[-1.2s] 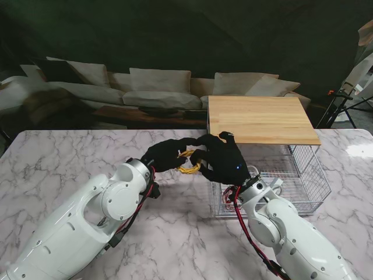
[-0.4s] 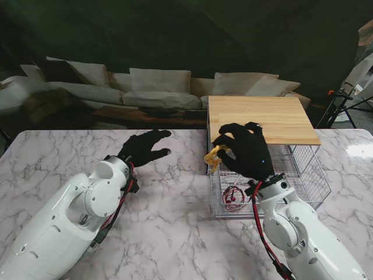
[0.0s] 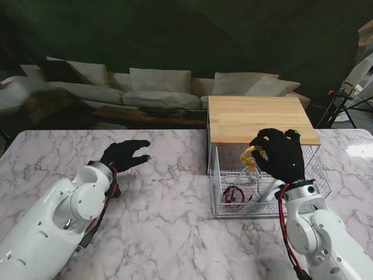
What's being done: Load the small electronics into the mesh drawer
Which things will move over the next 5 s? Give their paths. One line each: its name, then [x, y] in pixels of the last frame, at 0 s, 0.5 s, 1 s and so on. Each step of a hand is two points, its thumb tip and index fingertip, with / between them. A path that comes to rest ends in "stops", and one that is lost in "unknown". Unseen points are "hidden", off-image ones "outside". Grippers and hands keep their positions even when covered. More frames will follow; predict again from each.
coiled yellow cable: [252, 159] [249, 174] [243, 182] [244, 178] [244, 178] [244, 178] [243, 178] [241, 173] [240, 166] [239, 156] [238, 149]
wire mesh drawer: [268, 185] [268, 185] [268, 185] [268, 185] [268, 185] [268, 185] [268, 185] [266, 179] [264, 172] [262, 162] [260, 155]
coiled red earphones: [234, 198] [235, 198] [237, 198] [237, 198] [237, 198] [237, 198] [236, 197] [234, 191] [233, 183] [232, 172] [231, 163]
white power strip with cord: [268, 188] [268, 188] [268, 188] [268, 188] [268, 187] [269, 184] [268, 182] [267, 177] [266, 170] [265, 159] [263, 151]
left robot hand: [150, 158]/[150, 143] [146, 167]/[145, 155] [142, 174]/[141, 161] [142, 175]/[140, 163] [141, 176]/[140, 165] [141, 177]/[140, 165] [142, 178]/[141, 166] [143, 179]/[142, 167] [143, 180]/[142, 168] [144, 181]/[143, 169] [143, 183]/[142, 171]
right robot hand: [254, 153]/[251, 145] [250, 167]/[252, 154] [242, 177]/[250, 161] [242, 185]/[247, 174] [240, 197]/[248, 193] [240, 209]/[245, 201] [247, 208]/[237, 200] [243, 201]/[238, 193] [243, 192]/[238, 183] [243, 180]/[239, 170] [241, 170]/[238, 162]

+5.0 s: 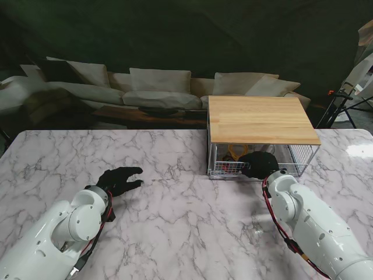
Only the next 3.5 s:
left robot hand: [143, 183]/[142, 171] [143, 184]/[142, 172] [143, 184]/[142, 172] [144, 180]/[144, 168] [147, 173]/[146, 161] [149, 184]/[149, 176] [147, 185]/[146, 176] [144, 184]/[144, 175]
right robot hand: [241, 170]/[238, 162] [240, 166]/[237, 156] [234, 169]/[235, 154] [221, 167]/[221, 149] [200, 162]/[198, 140] [206, 165]/[204, 151] stops

